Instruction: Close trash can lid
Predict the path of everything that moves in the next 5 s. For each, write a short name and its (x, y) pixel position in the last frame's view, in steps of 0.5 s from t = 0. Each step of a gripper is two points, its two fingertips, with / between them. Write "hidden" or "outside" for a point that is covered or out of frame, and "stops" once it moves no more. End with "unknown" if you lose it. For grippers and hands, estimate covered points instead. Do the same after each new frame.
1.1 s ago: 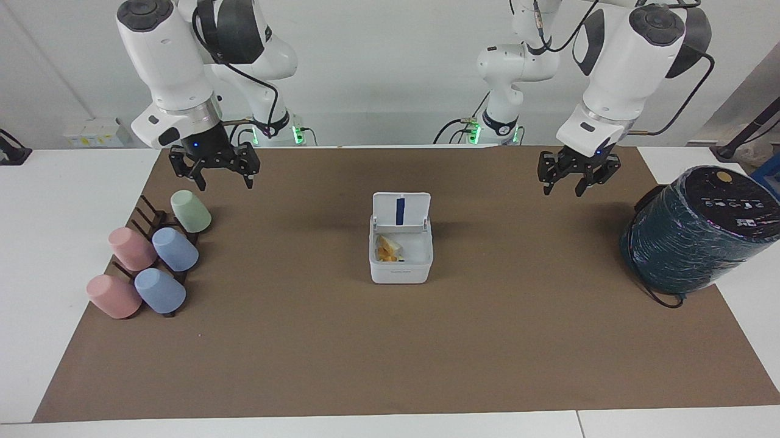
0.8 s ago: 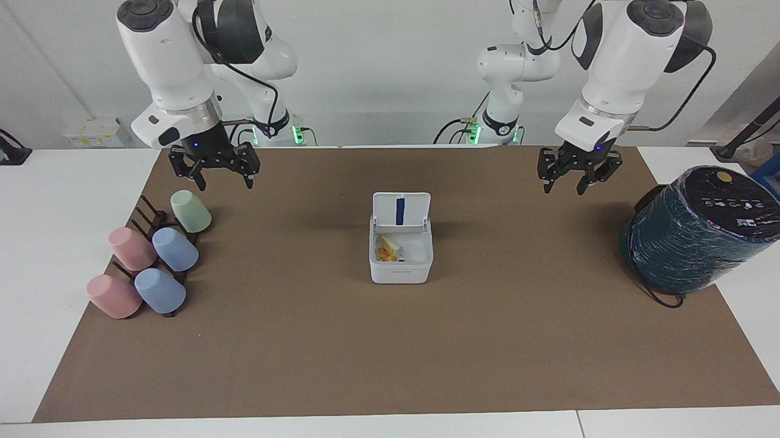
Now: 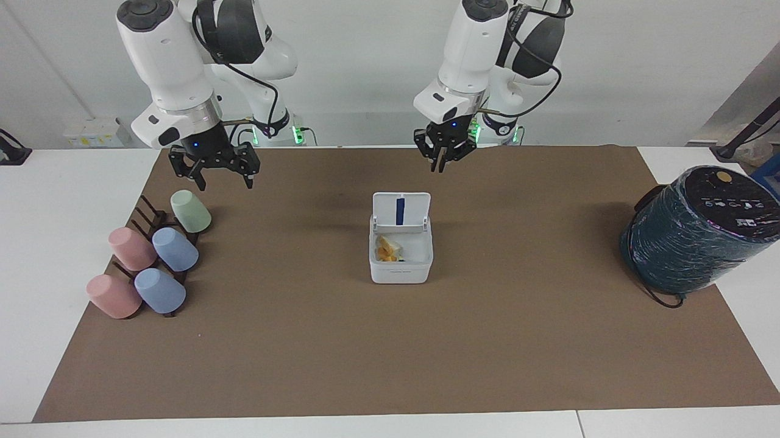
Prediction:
white trash can lid: (401, 209) (401, 209) (401, 218) (401, 231) stops
robot's left gripper: (433, 169)/(442, 171) (399, 189)/(401, 189) (399, 219)/(399, 219) (403, 245)/(403, 245) (408, 256)/(408, 257) (406, 260)/(406, 260) (412, 255)/(412, 255) (466, 246)/(466, 246) (543, 245)/(543, 245) (569, 200)/(575, 200) (569, 183)/(609, 183)

